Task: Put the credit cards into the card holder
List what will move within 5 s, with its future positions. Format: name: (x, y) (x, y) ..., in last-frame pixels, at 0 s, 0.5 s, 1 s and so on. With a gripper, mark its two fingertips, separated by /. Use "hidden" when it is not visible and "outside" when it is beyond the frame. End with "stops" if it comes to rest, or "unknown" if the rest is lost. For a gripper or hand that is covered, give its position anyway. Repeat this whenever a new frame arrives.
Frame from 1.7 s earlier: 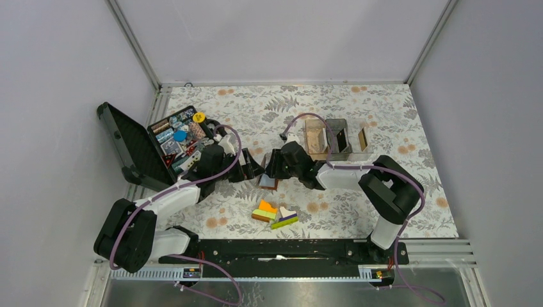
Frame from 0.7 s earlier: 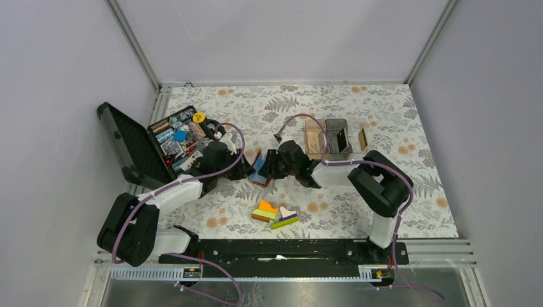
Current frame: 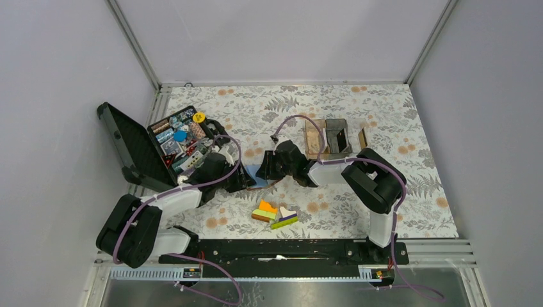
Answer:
robot's left gripper: (248, 184)/(256, 182) (245, 185)/(258, 180) (243, 185)/(254, 178) (246, 180)/(253, 174) (249, 178)/(250, 178) (249, 174)/(249, 174) stops
robot's right gripper: (257, 174)/(261, 174) (258, 176)/(263, 176) (258, 176)/(263, 176) (259, 176)/(263, 176) (261, 177)/(266, 177) (277, 174)/(283, 174) (300, 148)/(311, 148) (313, 133)/(327, 133) (318, 138)/(333, 136) (322, 138)/(336, 136) (323, 138)/(336, 136)

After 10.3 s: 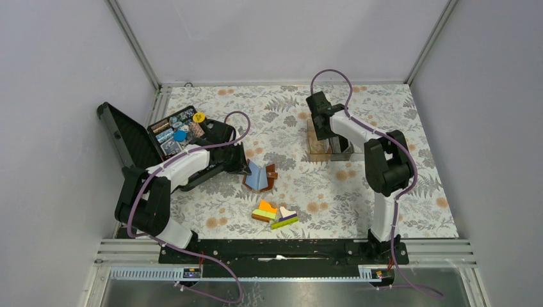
silver credit card: hidden hidden hidden hidden hidden hidden hidden (280, 155) (306, 143) (319, 129) (324, 135)
robot's right gripper: (326, 138)/(335, 135) (326, 137)/(332, 135) (327, 136)/(329, 136) (326, 136)/(326, 136) (322, 134)/(322, 134) (311, 126)/(311, 126) (271, 160)/(271, 160) (294, 146)/(294, 146) (323, 129)/(323, 129) (321, 125)/(321, 125) (325, 128)/(325, 128)

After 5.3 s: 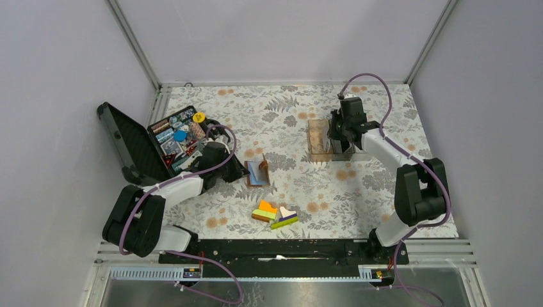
silver credit card: (328, 140) (316, 134) (299, 126) (294, 129) (294, 133) (292, 137) (293, 148) stops
robot's left gripper: (247, 173)/(249, 172) (235, 174)/(251, 167) (256, 144)/(270, 144) (275, 141)/(279, 143) (284, 140)/(286, 141) (262, 142)/(270, 141) (246, 169)/(257, 162) (246, 174)/(257, 168) (251, 176)/(259, 172) stops
robot's right gripper: (328, 133)/(328, 133) (325, 130)/(325, 130) (306, 119)/(306, 119) (301, 123)/(301, 123) (300, 127)/(300, 127) (306, 129)/(306, 129) (296, 149)/(296, 149) stops

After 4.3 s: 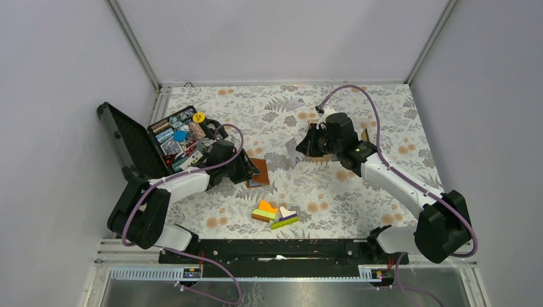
brown card holder with blue sleeves: (257, 173) (258, 172) (258, 171) (262, 170) (269, 174) (271, 176) (269, 176) (270, 177) (270, 174) (270, 173) (272, 170)
silver credit card: (294, 152) (294, 152) (294, 152) (297, 154) (302, 158) (292, 161) (275, 165) (259, 170) hidden hidden hidden
robot's left gripper: (252, 176)/(259, 172) (252, 179)/(260, 176) (258, 174)/(260, 173) (262, 168)/(263, 168) (269, 180)/(279, 182) (267, 177)/(289, 179) (242, 184)/(261, 177) (237, 183)/(251, 175) (237, 182)/(250, 174) (239, 181)/(251, 173) (240, 180)/(252, 173)
robot's right gripper: (297, 148)/(297, 148) (297, 148)/(297, 148) (297, 148)/(297, 148) (301, 151)/(301, 151) (308, 155)/(308, 155) (307, 154)/(307, 154) (281, 163)/(281, 163) (259, 173)/(259, 173) (263, 175)/(263, 175) (265, 171)/(265, 171) (271, 167)/(271, 167)

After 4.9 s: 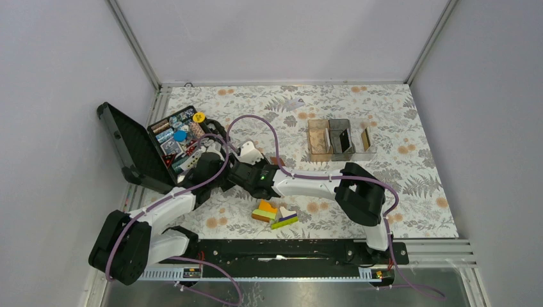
brown card holder with blue sleeves: (272, 170) hidden hidden hidden (303, 169) (304, 169) (303, 168) stops
robot's left gripper: (240, 180)/(252, 173) (250, 182)/(260, 175) (262, 179)/(271, 173) (273, 173)/(282, 167) (283, 174)/(291, 169) (293, 175)/(299, 170) (295, 172)/(296, 170) (289, 170)/(289, 170) (268, 175)/(271, 173) (290, 169)/(302, 164) (293, 176)/(302, 171)
robot's right gripper: (270, 168)/(270, 168) (278, 166)/(278, 166) (295, 161)/(295, 161) (307, 156)/(307, 156) (315, 160)/(315, 160) (314, 160)/(314, 160) (313, 160)/(313, 160) (314, 152)/(314, 152) (318, 156)/(318, 156) (331, 150)/(331, 150) (333, 150)/(333, 150)

